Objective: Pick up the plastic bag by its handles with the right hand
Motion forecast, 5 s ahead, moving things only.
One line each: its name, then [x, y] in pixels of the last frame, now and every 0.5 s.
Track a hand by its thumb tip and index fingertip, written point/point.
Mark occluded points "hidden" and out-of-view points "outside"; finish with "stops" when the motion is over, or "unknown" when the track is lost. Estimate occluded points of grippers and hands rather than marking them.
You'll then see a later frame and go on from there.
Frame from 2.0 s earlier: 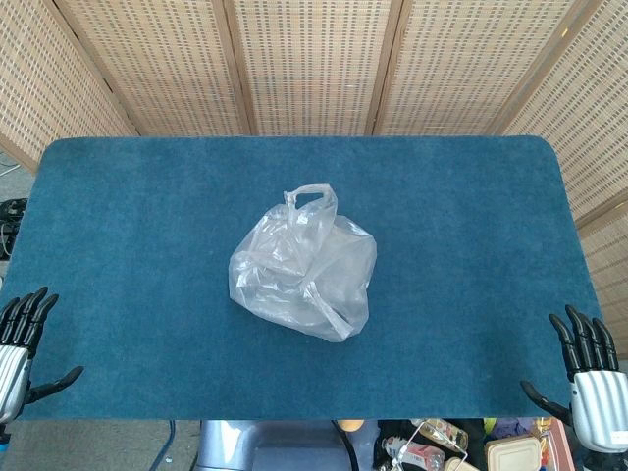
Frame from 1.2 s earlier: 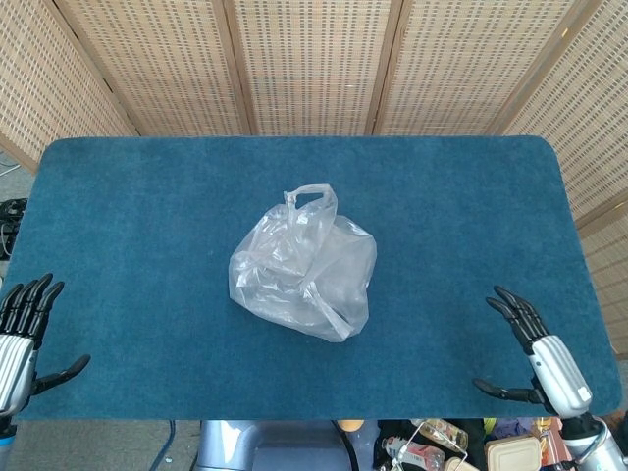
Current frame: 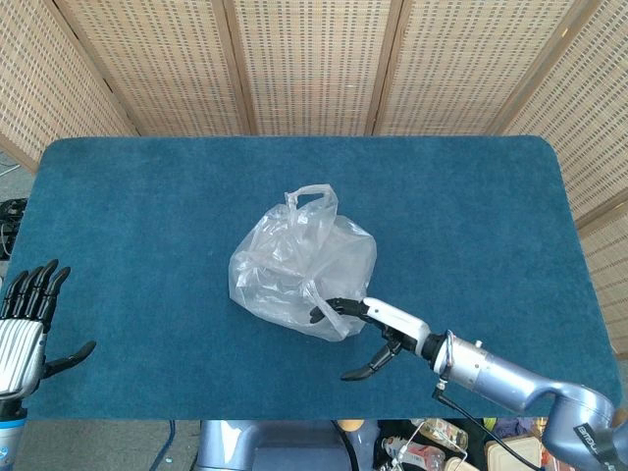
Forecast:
left robot hand: [95, 342]/[70, 268] [93, 338]/[66, 264] [91, 337]/[63, 262] [93, 331]/[64, 255] [117, 300]/[98, 223] [172, 250]/[178, 177] [231, 221]/[260, 164] [294, 219]/[339, 171] [333, 204]/[366, 160] [321, 191]/[346, 146] [269, 190]/[289, 133]
right robot hand: [341, 378]/[310, 314] [308, 342]/[284, 286] [292, 325]/[268, 273] [286, 315]/[261, 267] [288, 315]/[265, 276] [297, 308]/[275, 269] [301, 301]/[280, 262] [301, 296]/[280, 259] [300, 294]/[280, 257] [306, 282]/[289, 245] [320, 263]/[306, 229]

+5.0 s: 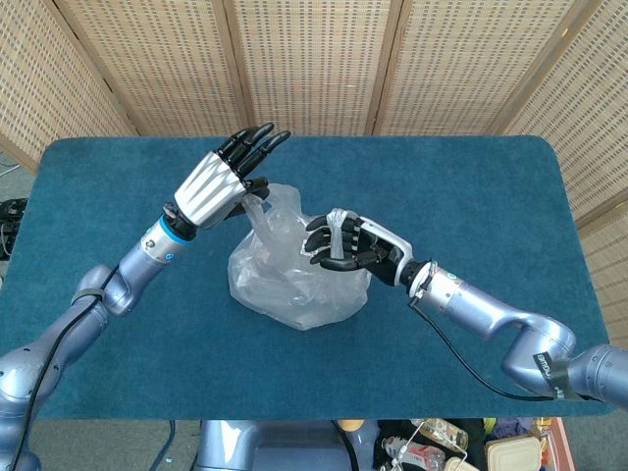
left robot hand: [269, 190]/[289, 133] [269, 199]/[294, 145] [294, 206]/[326, 154] [298, 207]/[330, 154] [299, 203]/[330, 147] [303, 200]/[331, 141] [302, 199]/[333, 145] [289, 199]/[322, 136] [277, 196]/[305, 128] [266, 208]/[288, 131] [256, 226]/[276, 140]
right robot hand: [320, 263]/[306, 229] [313, 255]/[301, 221] [297, 256]/[289, 222] [292, 255]/[286, 222] [281, 259]/[269, 226] [276, 260]/[264, 228] [274, 264]/[262, 232] [277, 267]/[268, 240] [279, 264]/[277, 247] [279, 260]/[281, 249] [281, 259]/[283, 248]

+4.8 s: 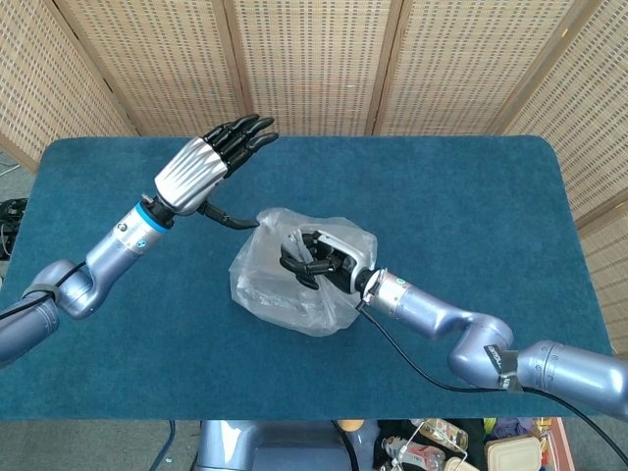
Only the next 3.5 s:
translucent plastic bag: [302, 270] [302, 268] [302, 268] [303, 267] [303, 266] [302, 264] [297, 260] [293, 256]
left robot hand: [259, 224]/[278, 135] [252, 231]/[274, 147] [201, 214]/[211, 124] [99, 212]/[81, 131] [68, 259]/[31, 183] [55, 289]/[8, 217] [59, 292]/[13, 221] [54, 291]/[4, 222]
right robot hand: [281, 260]/[283, 249] [281, 257]/[283, 247] [283, 254]/[285, 244] [284, 253]/[286, 239] [277, 246]/[282, 235] [264, 239]/[270, 229] [242, 226]/[248, 214] [229, 214]/[237, 201]

